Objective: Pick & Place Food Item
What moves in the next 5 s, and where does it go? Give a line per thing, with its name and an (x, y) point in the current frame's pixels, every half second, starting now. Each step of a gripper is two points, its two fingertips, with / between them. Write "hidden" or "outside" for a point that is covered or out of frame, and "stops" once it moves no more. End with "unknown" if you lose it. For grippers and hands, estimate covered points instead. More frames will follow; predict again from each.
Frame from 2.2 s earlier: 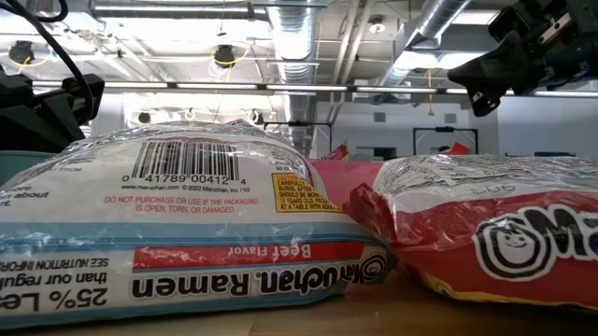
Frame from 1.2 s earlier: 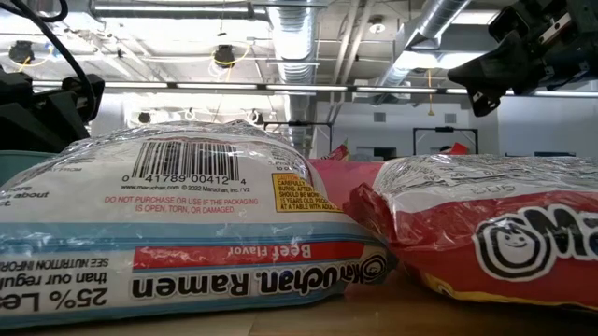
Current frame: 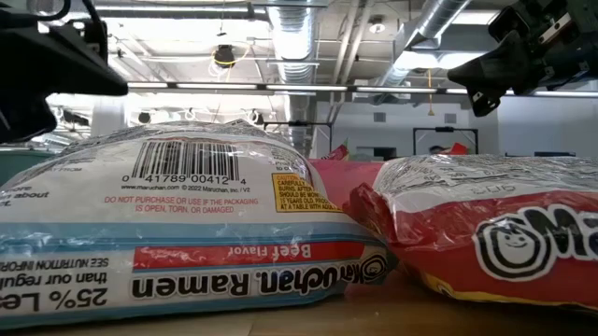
robot's left gripper: (122, 87)/(122, 87) (125, 23)/(125, 23) outside outside outside outside outside outside outside (9, 70)/(9, 70) (85, 110)/(85, 110)

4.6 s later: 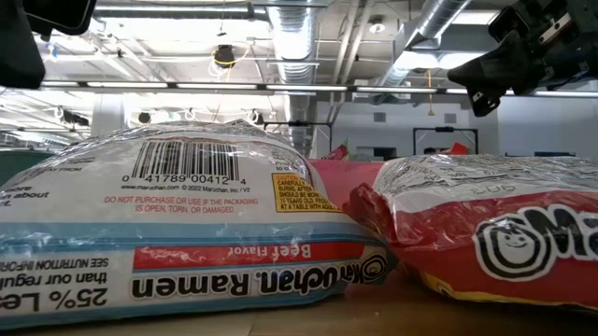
blue and white ramen packet: (173, 225) (173, 225) (172, 225) (171, 224) (170, 223) (169, 223) (169, 224) (170, 224) (166, 223) (180, 228) (179, 201)
red ramen packet: (500, 230) (500, 230) (500, 230) (500, 230) (500, 229) (501, 229) (501, 229) (501, 228) (502, 227) (512, 229) (513, 230)
robot's left gripper: (17, 75)/(17, 75) (71, 112)/(71, 111) (57, 148)/(69, 123) (90, 168)/(115, 133) (88, 187)/(111, 159) (91, 197)/(114, 167) (95, 203)/(119, 173) (106, 213)/(129, 183) (115, 201)/(119, 196) (138, 158)/(138, 158) (148, 132)/(148, 132)

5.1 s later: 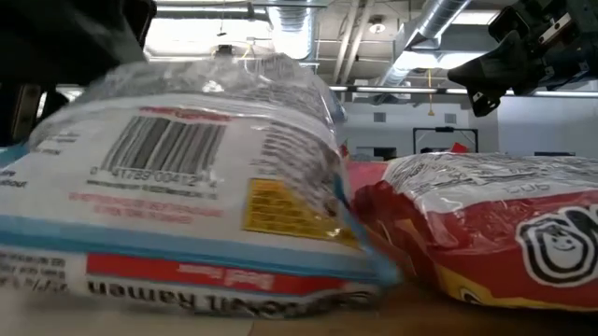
blue and white ramen packet: (178, 194) (178, 131) (220, 23) (248, 48) (264, 72) (263, 93) (263, 110) (262, 115) (261, 123) (263, 136) (265, 139)
robot's left gripper: (153, 100)/(153, 100) (175, 24)/(175, 24) outside outside (263, 16)/(263, 16) (263, 47)/(263, 47) (261, 58)/(261, 58) (256, 67)/(256, 67) (259, 73)/(259, 72) (271, 89)/(271, 89) (279, 98)/(279, 97)

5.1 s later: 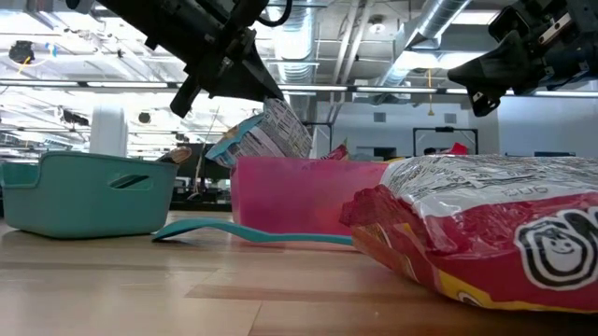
blue and white ramen packet: (265, 140) (266, 140) (266, 139) (266, 139) (266, 139) (266, 139) (274, 140) (285, 153) stops
robot's left gripper: (278, 99)/(280, 97) (277, 107)/(288, 94) (282, 108)/(301, 84) (280, 77)/(294, 55) (237, 101)/(241, 96) (227, 139)/(227, 139) (250, 129)/(250, 129) (271, 167)/(271, 167) (276, 118)/(276, 118) (266, 117)/(266, 117) (258, 146)/(258, 146)

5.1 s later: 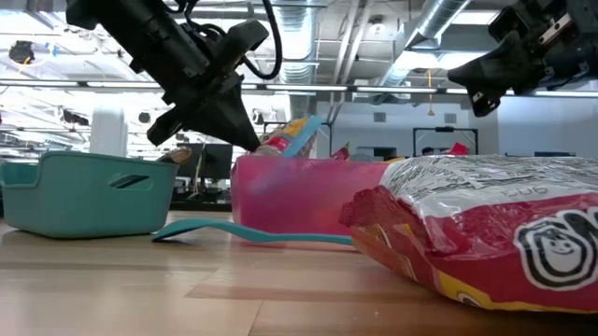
robot's left gripper: (257, 148)/(257, 148) (256, 142)/(256, 142) (265, 129)/(265, 129) (257, 140)/(257, 140) (256, 140)/(256, 140) (277, 121)/(277, 121) (278, 134)/(278, 134) (274, 132)/(274, 132) (273, 131)/(273, 131) (274, 88)/(274, 88) (273, 9)/(273, 9)

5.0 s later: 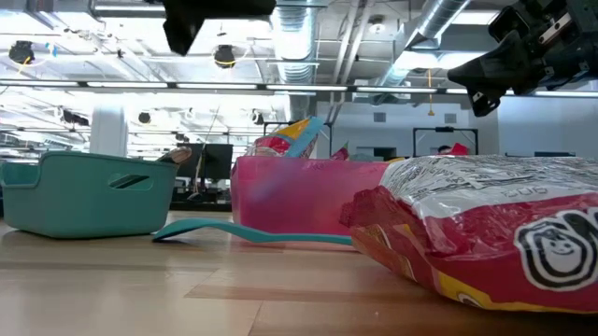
robot's left gripper: (273, 9)/(273, 9) outside outside outside outside outside outside outside stops
robot's right gripper: (449, 76)/(449, 76) (449, 75)/(449, 76) (449, 76)/(449, 76) (449, 75)/(449, 76) (449, 75)/(449, 76) (449, 75)/(449, 76) (449, 76)/(449, 76) (449, 76)/(449, 76) (451, 73)/(451, 73) (475, 53)/(474, 53) (519, 6)/(519, 7)

